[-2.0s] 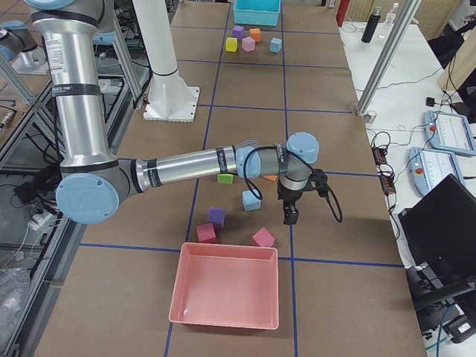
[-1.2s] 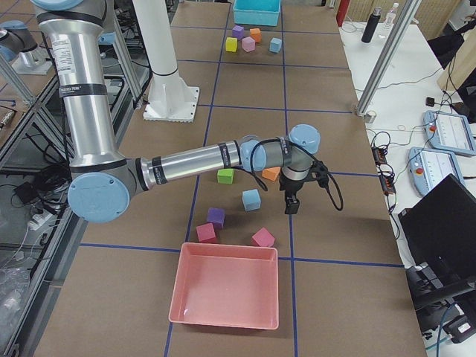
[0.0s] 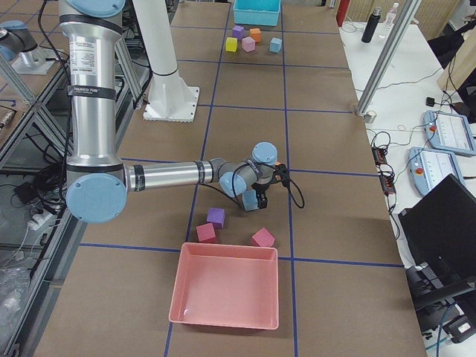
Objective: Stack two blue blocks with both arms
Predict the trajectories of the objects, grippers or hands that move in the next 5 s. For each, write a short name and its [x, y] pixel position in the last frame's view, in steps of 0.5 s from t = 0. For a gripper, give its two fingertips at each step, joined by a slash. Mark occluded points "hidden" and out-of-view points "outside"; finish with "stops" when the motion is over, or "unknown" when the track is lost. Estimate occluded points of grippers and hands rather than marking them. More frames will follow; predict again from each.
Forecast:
light blue block: [251, 200] [251, 200] [251, 200] [252, 195] [253, 182] [257, 141] [260, 111] [258, 105] [255, 99] stops
robot's left gripper: outside outside outside outside outside [286, 7]/[283, 12] [284, 24]/[281, 30] [281, 37]/[278, 43] [282, 39]/[278, 45] stops
robot's right gripper: [256, 187]/[260, 206] [252, 190]/[256, 209] [252, 192]/[256, 210] [252, 195]/[255, 207] [254, 179]/[257, 190] [263, 135]/[265, 145] [261, 103]/[261, 112] [258, 94]/[257, 101] [258, 95]/[257, 102] [257, 96]/[256, 103] [256, 100]/[255, 107]

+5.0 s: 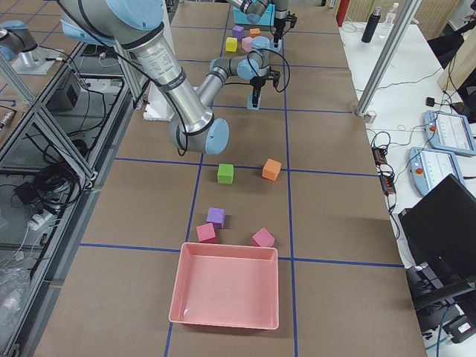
light blue block: [276, 45] [276, 45] [276, 45] hidden hidden hidden hidden [274, 53] [266, 70] [261, 84] [259, 92]
robot's left gripper: [280, 42]/[276, 48] [280, 42]/[276, 49] [280, 42]/[276, 49] [279, 42]/[276, 49] [278, 44]/[276, 49] [279, 45]/[277, 49] [284, 42]/[282, 46] [277, 51]/[276, 55] [265, 70]/[266, 76] [263, 86]/[263, 92] [261, 91]/[261, 97]
robot's right gripper: [257, 100]/[255, 107] [259, 99]/[258, 106] [260, 101]/[259, 108] [260, 101]/[259, 109] [261, 97]/[259, 108] [267, 93]/[264, 105] [279, 103]/[278, 117] [299, 135]/[303, 152] [316, 173]/[323, 194] [318, 195]/[327, 218] [316, 199]/[325, 223]

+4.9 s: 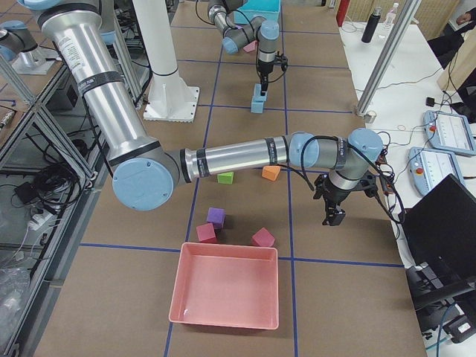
robot's left gripper: [261, 90]/[262, 96] [259, 93]/[260, 99] [259, 90]/[259, 99] [269, 77]/[268, 86] [283, 37]/[281, 44] [283, 4]/[280, 10] outside outside stops
robot's right gripper: [316, 199]/[325, 223] [316, 199]/[325, 222] [316, 199]/[325, 222] [315, 198]/[323, 222] [312, 199]/[320, 223] [310, 196]/[318, 220] [311, 195]/[319, 219] [313, 192]/[320, 216] [295, 196]/[301, 220] [276, 202]/[281, 226] [275, 202]/[279, 227]

